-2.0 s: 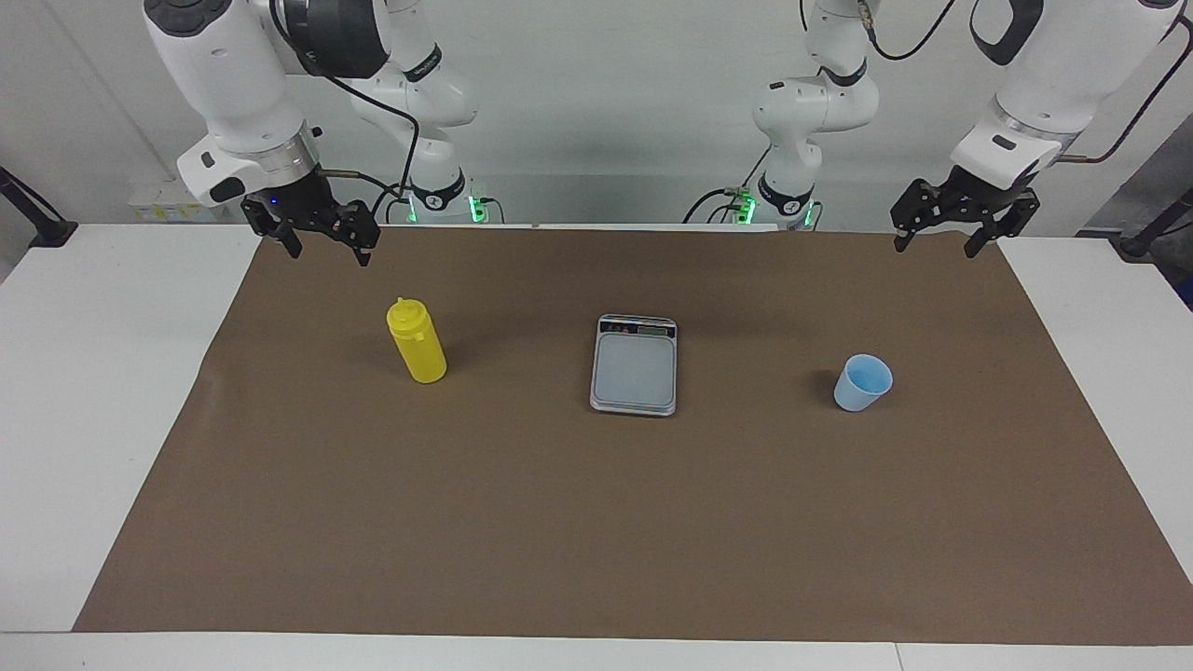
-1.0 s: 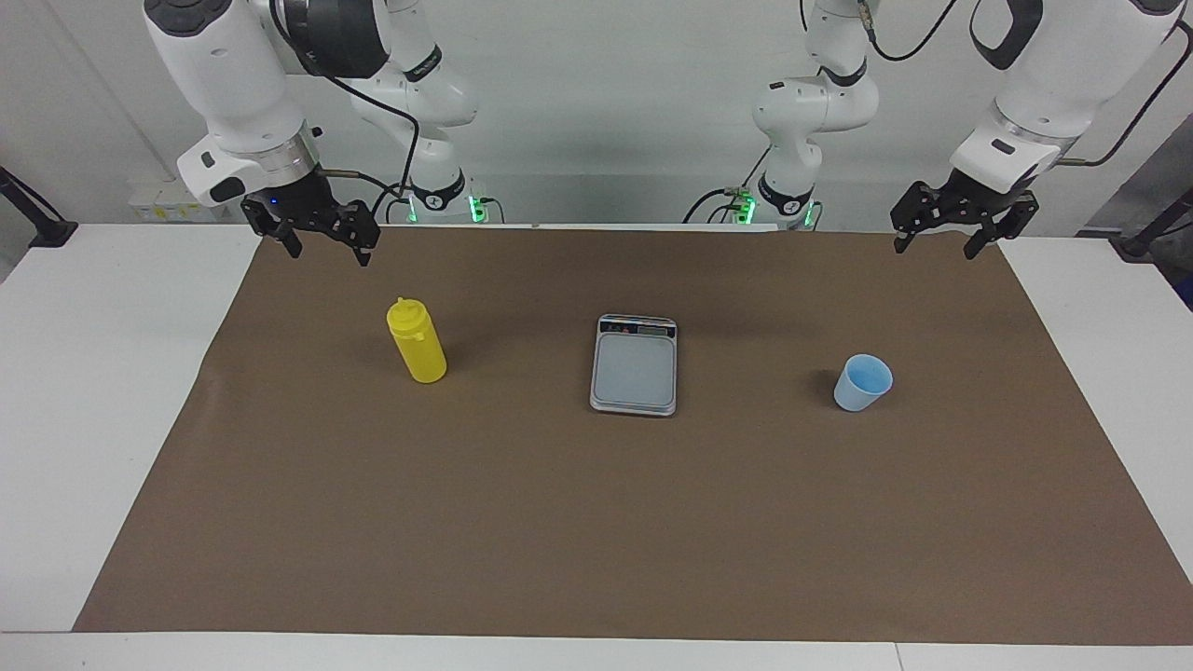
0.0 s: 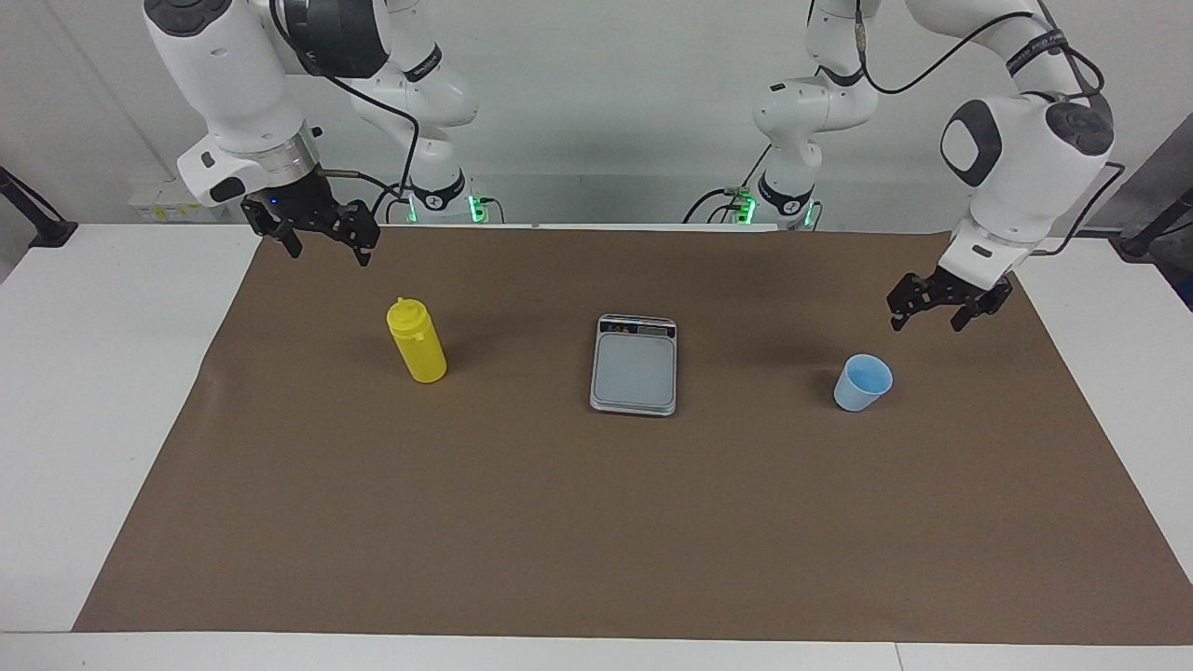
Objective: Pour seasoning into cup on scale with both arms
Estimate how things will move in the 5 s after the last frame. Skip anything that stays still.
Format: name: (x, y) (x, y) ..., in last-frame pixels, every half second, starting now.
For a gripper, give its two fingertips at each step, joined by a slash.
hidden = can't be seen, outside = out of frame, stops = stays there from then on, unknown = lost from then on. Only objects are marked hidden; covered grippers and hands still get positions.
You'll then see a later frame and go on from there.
light blue cup: (861, 382) (861, 382) (861, 382) (862, 380) (870, 363) (779, 338) (671, 342) (640, 357) stops
robot's left gripper: (901, 328)/(957, 326) (874, 364)/(923, 360) (871, 375)/(919, 370) (876, 383)/(893, 382) (899, 369)/(901, 369) (806, 342)/(808, 342) (674, 343)/(676, 343) (662, 364)/(664, 364) (655, 368)/(661, 367) (682, 357)/(732, 354) (791, 336)/(852, 336)
robot's right gripper: (300, 253)/(363, 261) (300, 253)/(363, 261) (300, 253)/(363, 261) (300, 253)/(363, 261) (300, 253)/(363, 261) (300, 253)/(363, 261) (299, 252)/(363, 260) (294, 254)/(357, 263) (296, 261)/(361, 268) (296, 261)/(361, 268) (321, 275)/(361, 304)

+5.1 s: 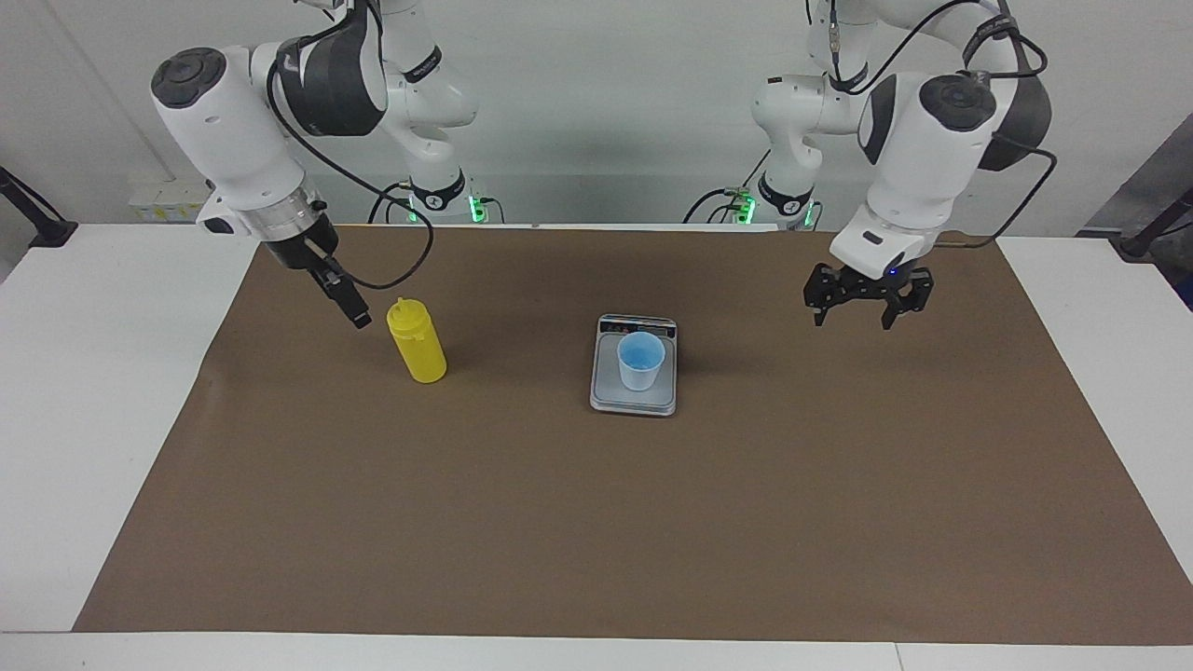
yellow squeeze bottle: (418, 341) (418, 341) (418, 341) (419, 341) (430, 343) (456, 349) (493, 363) (522, 377) (540, 394) (573, 401) (578, 401)
robot's left gripper: (821, 323)/(884, 325) (877, 264)/(943, 267) (894, 256)/(959, 263) (900, 236)/(968, 242) (899, 239)/(967, 245) stops
robot's right gripper: (335, 287)/(364, 322) (365, 311)/(368, 355) (400, 323)/(394, 367) (422, 322)/(415, 365) (437, 333)/(433, 361) (459, 339)/(455, 365) (494, 356)/(493, 382) (520, 366)/(527, 391) (535, 387)/(553, 408) (567, 393)/(591, 412) (567, 396)/(593, 414)

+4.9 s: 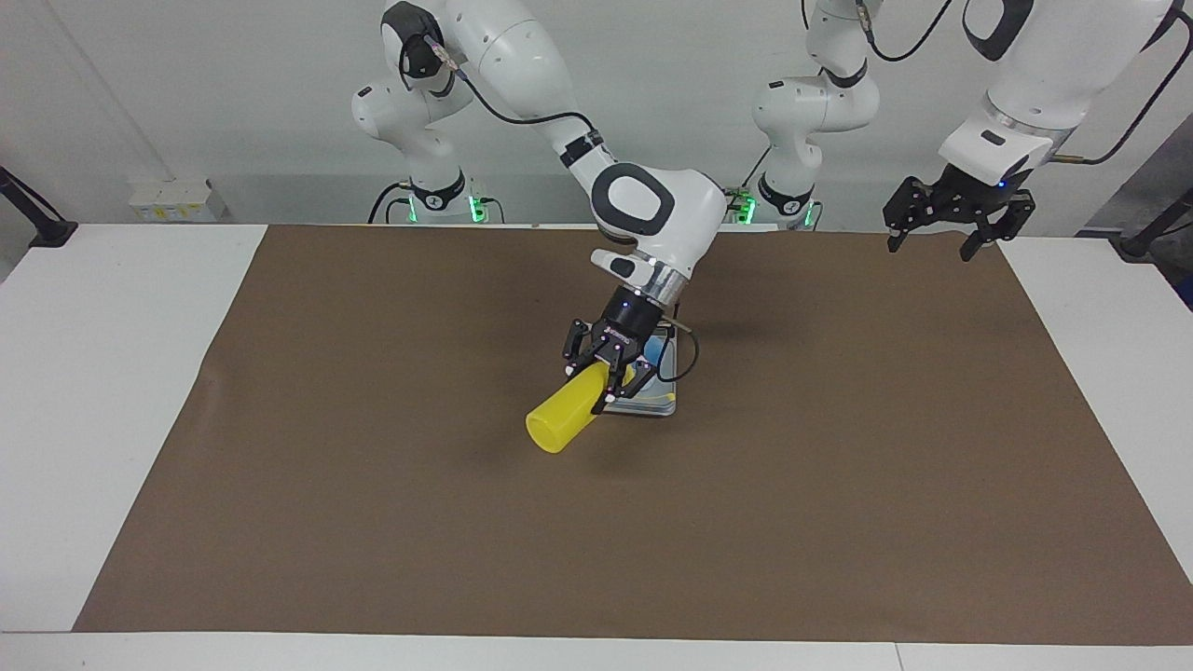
yellow squeeze bottle: (578, 401) (579, 402) (580, 404) (577, 399) (565, 384) (552, 363) (524, 337) (493, 338) (456, 339) (408, 338) (392, 344)
robot's left gripper: (897, 247)/(965, 253) (897, 247)/(965, 253) (896, 247)/(964, 253) (893, 244)/(960, 250) (890, 242)/(956, 248) (883, 240)/(950, 247) stops
robot's right gripper: (567, 395)/(593, 413) (567, 398)/(593, 416) (568, 399)/(594, 417) (569, 398)/(594, 415) (556, 378)/(574, 398) (547, 355)/(557, 378) (522, 327)/(528, 353) (495, 329)/(494, 357) (461, 331)/(458, 359) (413, 329)/(408, 356) (400, 331)/(396, 356)

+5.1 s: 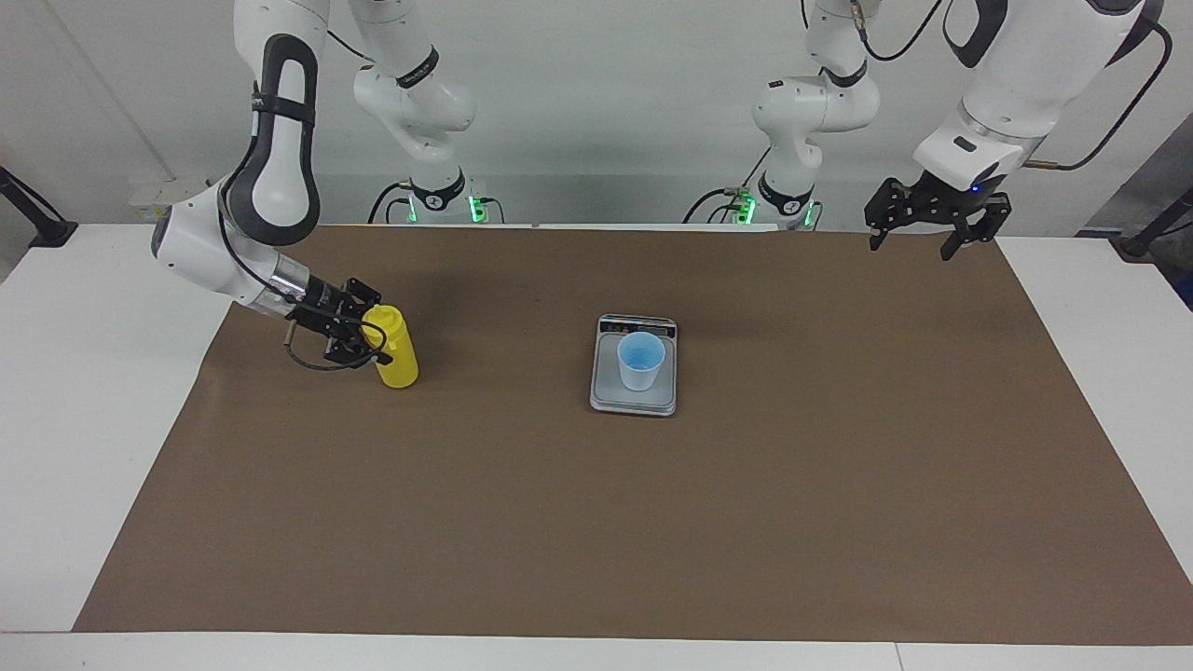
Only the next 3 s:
robot's right gripper: (397, 326)/(390, 360) (360, 311)/(353, 352) (347, 300)/(366, 336) (343, 302)/(389, 327) (321, 295)/(378, 312) (310, 252)/(373, 264) (315, 239)/(379, 248)

